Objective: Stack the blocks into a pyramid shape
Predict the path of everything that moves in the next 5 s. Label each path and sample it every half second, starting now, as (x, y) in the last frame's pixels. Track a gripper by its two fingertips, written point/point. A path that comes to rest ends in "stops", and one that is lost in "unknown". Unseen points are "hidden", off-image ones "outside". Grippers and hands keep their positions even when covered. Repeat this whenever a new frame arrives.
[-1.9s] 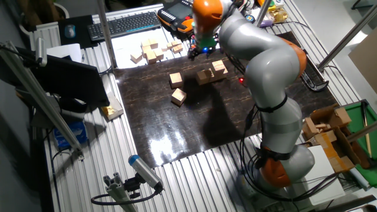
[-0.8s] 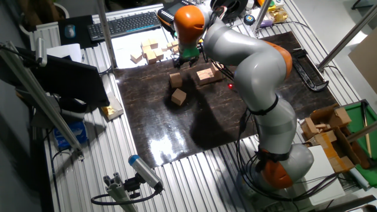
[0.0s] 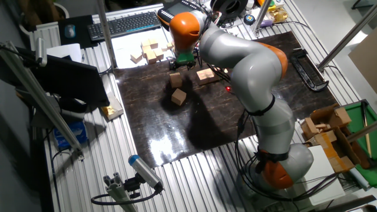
wooden cube: (176, 80) (176, 80) (176, 80) (176, 80) (176, 80) (176, 80) (176, 80) (176, 81) (176, 80) (177, 78) (181, 72)
gripper: (174, 71)/(187, 69) (175, 72)/(187, 70) (175, 72)/(187, 70) (170, 75)/(183, 74) (169, 76)/(182, 73) (168, 77)/(182, 74) (168, 78)/(182, 76) (168, 79)/(181, 77) (170, 80)/(180, 78) (170, 76)/(180, 75) (173, 69)/(184, 69)

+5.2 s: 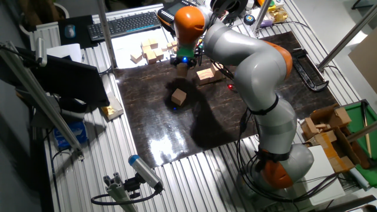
wooden cube: (182, 70) (185, 69) (187, 69) (189, 68) (190, 68) (193, 68) (197, 67) (202, 68) (205, 68) stops
gripper: (175, 67)/(186, 68) (179, 66)/(190, 68) (183, 64)/(194, 68) (185, 64)/(195, 69) (186, 64)/(194, 70) (187, 63)/(194, 70) (195, 62)/(201, 69) (200, 62)/(206, 70) (202, 63)/(208, 72) stops

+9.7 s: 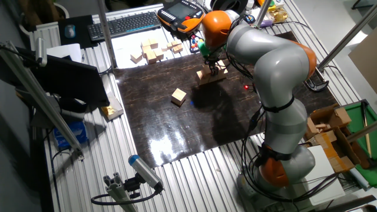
gripper: (205, 62)/(211, 74) (202, 59)/(209, 72) (196, 60)/(204, 72) (193, 62)/(201, 72) (188, 65)/(197, 73) (186, 69)/(194, 75) (188, 72)/(190, 74) (189, 73)/(189, 73) (189, 73)/(189, 73) (187, 74)/(187, 74) (179, 78)/(179, 78)

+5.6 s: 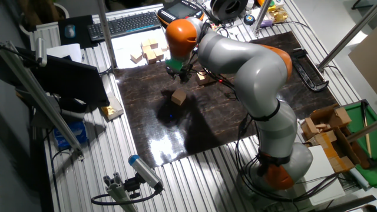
gripper: (174, 78)/(181, 82) (172, 80)/(185, 87) (172, 82)/(186, 89) (172, 83)/(186, 90) (172, 83)/(186, 90) (173, 85)/(187, 91) (174, 87)/(187, 94) (173, 89)/(186, 96) stops

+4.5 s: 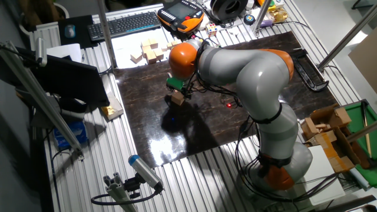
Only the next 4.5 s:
wooden cube: (178, 97) (178, 98) (178, 95) (179, 91) (180, 88) (183, 84) (186, 81) stops
gripper: (172, 90)/(185, 97) (172, 90)/(185, 98) (173, 92)/(183, 97) (174, 88)/(184, 93) (175, 83)/(186, 87) (178, 80)/(189, 82) (180, 79)/(191, 79) (181, 77)/(193, 77) stops

